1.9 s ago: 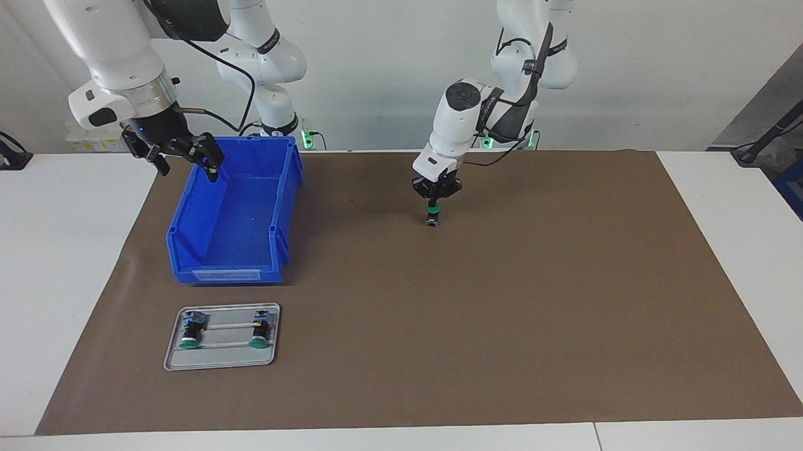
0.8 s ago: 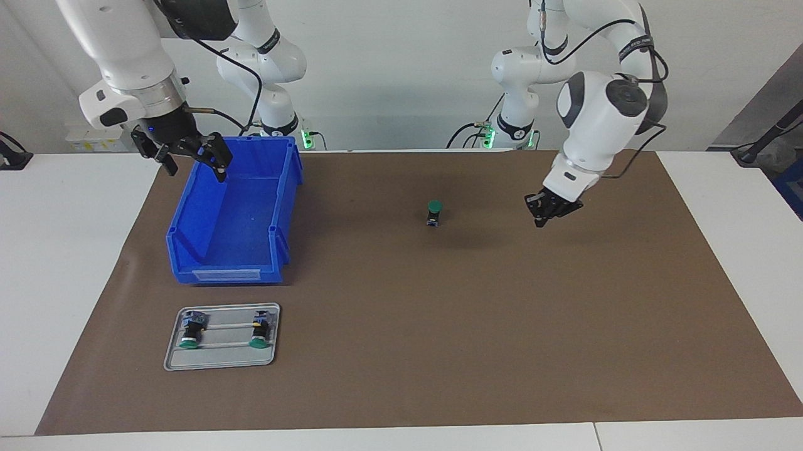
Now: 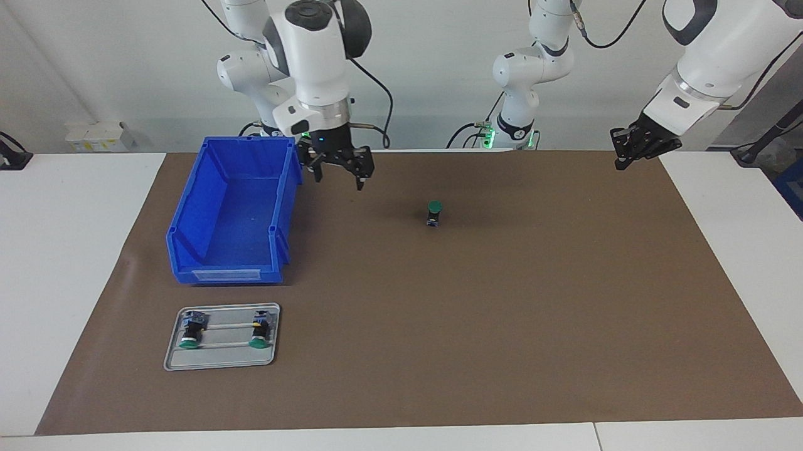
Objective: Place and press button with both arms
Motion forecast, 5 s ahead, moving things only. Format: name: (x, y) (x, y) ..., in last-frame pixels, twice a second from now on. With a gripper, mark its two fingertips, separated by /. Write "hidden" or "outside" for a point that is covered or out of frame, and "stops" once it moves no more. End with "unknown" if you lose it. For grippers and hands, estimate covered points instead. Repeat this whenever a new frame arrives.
green push button: (433, 214) (433, 214) (433, 214) (433, 214) (433, 214) (433, 214) (433, 215) (416, 217) (348, 212) (245, 208) (219, 220)
robot's left gripper: (621, 165)/(621, 165) (613, 178)/(635, 178) (614, 183)/(660, 184) (618, 184)/(663, 183) (617, 177)/(663, 177) (605, 178)/(649, 178) (614, 178)/(657, 176) stops
robot's right gripper: (322, 180)/(360, 188) (399, 199)/(433, 207) (413, 192)/(446, 199) (415, 198)/(447, 203) (420, 208)/(450, 213) (421, 212)/(448, 216) (428, 216)/(440, 218) (413, 218)/(425, 220) (351, 213)/(364, 216) (241, 206)/(256, 208) (217, 220)/(231, 221)

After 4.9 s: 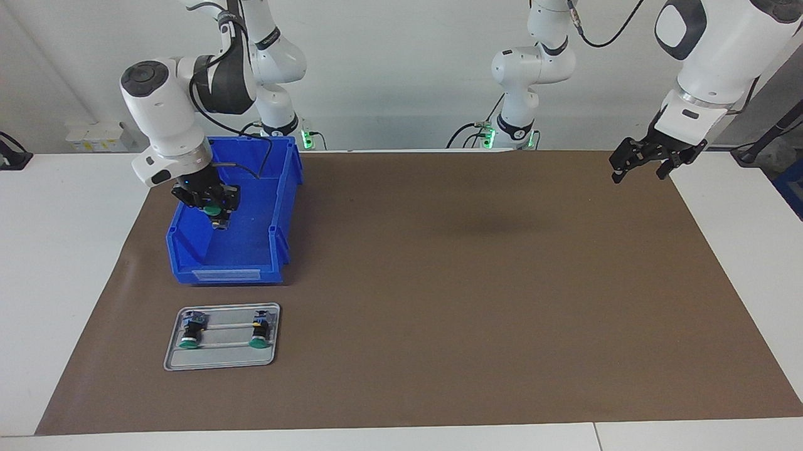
green push button: (216, 217) (231, 234) (228, 238) stops
robot's right gripper: (214, 216)/(228, 217) (228, 233)/(242, 234) (227, 238)/(240, 239) (233, 239)/(245, 239) (227, 237)/(252, 238) (222, 235)/(255, 237) (210, 239)/(245, 240) (191, 222)/(230, 222) (159, 173)/(204, 172) (148, 153)/(195, 153) (150, 157)/(197, 157)

